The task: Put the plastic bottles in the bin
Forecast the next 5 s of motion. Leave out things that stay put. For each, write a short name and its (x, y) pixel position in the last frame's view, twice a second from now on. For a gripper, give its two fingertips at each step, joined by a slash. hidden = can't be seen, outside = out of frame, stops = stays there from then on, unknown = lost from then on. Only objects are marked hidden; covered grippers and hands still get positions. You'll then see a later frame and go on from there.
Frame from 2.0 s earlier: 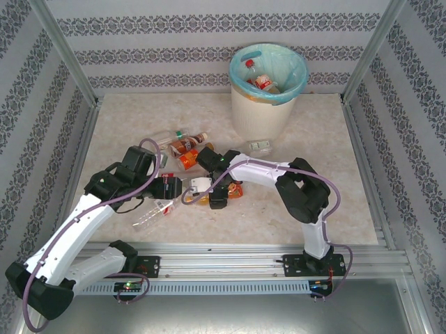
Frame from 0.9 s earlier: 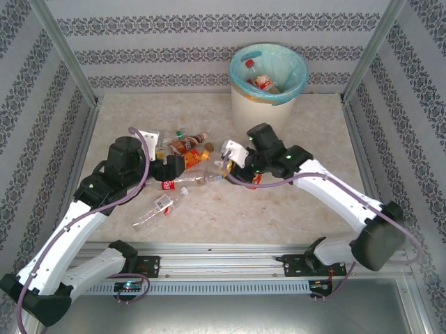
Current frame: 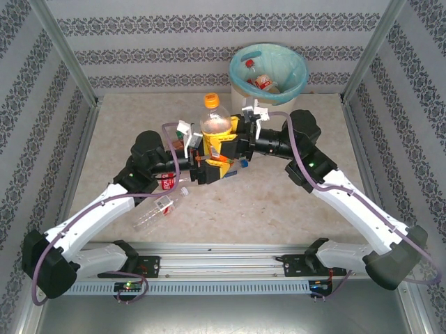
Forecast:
orange-capped bottle with orange label: (217, 136) (212, 137) (210, 141) (214, 141) (221, 126) (253, 53) (275, 68) (277, 72) (267, 72) (267, 76) (268, 77)
robot's left gripper: (225, 146)/(230, 166) (224, 149)/(226, 164) (218, 157)/(221, 172) (216, 163)/(219, 179) (211, 148)/(220, 170) (200, 127)/(217, 149) (202, 128)/(219, 148) (203, 131)/(220, 151) (203, 133)/(220, 153) (206, 135)/(222, 154) (205, 136)/(222, 155)
robot's right gripper: (210, 141)/(213, 129) (205, 143)/(207, 128) (203, 148)/(208, 128) (204, 149)/(207, 132) (210, 130)/(216, 116) (245, 43)/(260, 35) (269, 48)/(282, 44) (263, 50)/(283, 44) (258, 55)/(271, 51) (256, 64)/(264, 62) (253, 72)/(261, 71)

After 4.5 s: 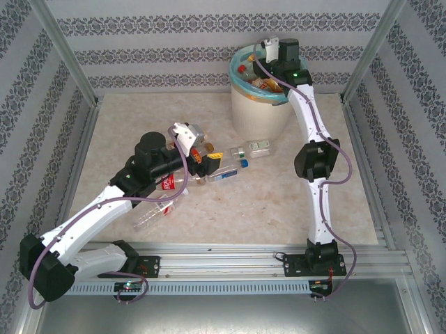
clear bottle with white cap: (159, 210) (159, 210) (159, 210) (159, 210) (159, 210) (159, 210) (159, 210) (159, 210) (174, 178) (193, 154) (202, 150)
robot's left gripper: (206, 135)/(222, 154) (205, 136)/(222, 155) (198, 134)/(216, 154) (174, 141)/(196, 154) (156, 175)/(178, 184) (161, 188)/(180, 200) (164, 192)/(178, 206) (168, 198)/(178, 208) (180, 175)/(190, 184) (197, 136)/(206, 147) (204, 134)/(207, 149)
robot's right gripper: (256, 64)/(264, 62) (254, 72)/(262, 70) (254, 49)/(267, 45) (227, 62)/(241, 54) (221, 133)/(232, 125) (247, 132)/(260, 124) (250, 132)/(264, 124) (247, 134)/(261, 126) (247, 132)/(261, 123) (217, 149)/(226, 132) (197, 173)/(199, 150)

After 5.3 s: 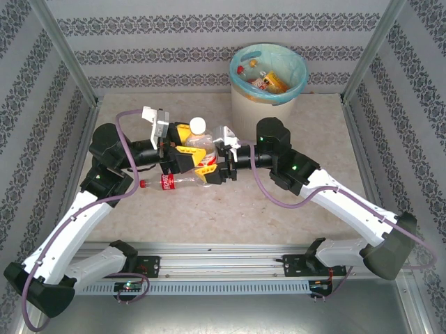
clear bottle with white cap: (202, 151) (226, 116) (251, 81) (272, 50) (268, 64) (266, 73) stops
robot's left gripper: (204, 135)/(205, 151) (174, 117)/(190, 143) (169, 121)/(190, 139) (164, 126)/(187, 144) (170, 126)/(193, 145) (172, 127)/(194, 146) (175, 128)/(197, 146) (176, 128)/(198, 146) (176, 127)/(198, 145) (178, 126)/(200, 140) (176, 155)/(193, 170)
robot's right gripper: (195, 171)/(196, 154) (206, 151)/(210, 136) (253, 51)/(267, 43) (265, 60)/(282, 54) (268, 58)/(288, 52) (261, 60)/(279, 55) (255, 67)/(272, 63) (254, 67)/(266, 63) (254, 57)/(266, 53) (256, 61)/(269, 57) (243, 70)/(259, 63)

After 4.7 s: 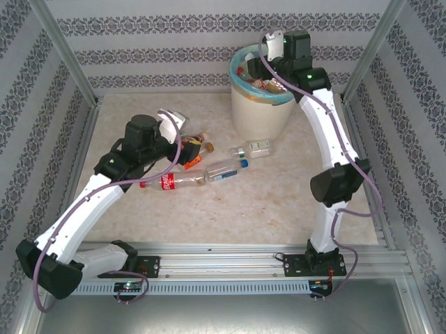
Coca-Cola bottle with red cap: (175, 181) (175, 181) (176, 183) (178, 189) (179, 192) (182, 184) (186, 163) (187, 147) (189, 148) (193, 146) (204, 133)
robot's left gripper: (178, 129)/(198, 143) (170, 164)/(185, 179) (164, 175)/(178, 190) (170, 184)/(182, 197) (170, 193)/(180, 206) (174, 188)/(182, 200) (183, 165)/(190, 180) (189, 148)/(195, 165) (191, 151)/(196, 168) (194, 152)/(199, 171) (184, 140)/(198, 168)
robot's right gripper: (251, 63)/(265, 59) (240, 94)/(255, 86) (248, 110)/(265, 101) (257, 120)/(274, 111) (259, 122)/(277, 114) (258, 121)/(276, 114) (233, 134)/(246, 118) (198, 162)/(203, 135) (179, 161)/(183, 135) (179, 151)/(182, 137) (192, 134)/(198, 121)

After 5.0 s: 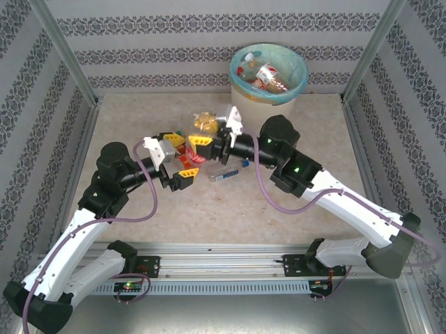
orange-capped bottle with orange label: (270, 80) hidden hidden hidden hidden hidden hidden hidden (257, 79) (256, 83) (257, 84)
Coca-Cola bottle with red cap: (200, 139) (267, 45) (274, 58) (263, 73) (261, 77) (260, 80) (261, 83) (266, 84) (270, 86) (271, 89) (271, 90)
robot's left gripper: (186, 141)/(199, 169) (171, 131)/(192, 157) (182, 136)/(199, 162) (190, 139)/(204, 163) stops
robot's right gripper: (190, 137)/(195, 125) (256, 38)/(271, 31) (263, 54)/(276, 51) (257, 52)/(279, 48) (251, 34)/(265, 30) (238, 56)/(244, 55) (250, 61)/(256, 60) (267, 67)/(273, 66) (279, 74)/(285, 73) (279, 91)/(284, 90) (279, 70)/(287, 69)

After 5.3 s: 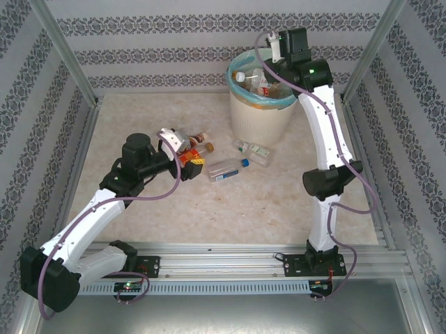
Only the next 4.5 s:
clear bottle with blue cap: (227, 170) (227, 170) (227, 170) (227, 170) (220, 159) (215, 145) (215, 148) (213, 147) (244, 104) (265, 79)
robot's left gripper: (188, 140)/(204, 160) (194, 151)/(207, 165) (214, 160)/(225, 173) (217, 169)/(225, 181) (213, 165)/(218, 175) (207, 148)/(213, 160) (209, 151)/(214, 164) (208, 149)/(214, 165) (189, 129)/(208, 155) (187, 133)/(208, 157)
robot's right gripper: (270, 68)/(278, 66) (256, 108)/(265, 104) (262, 120)/(273, 116) (273, 121)/(284, 117) (271, 117)/(283, 112) (239, 119)/(247, 109) (227, 130)/(232, 120) (219, 134)/(222, 128) (250, 77)/(258, 72) (272, 48)/(282, 46)

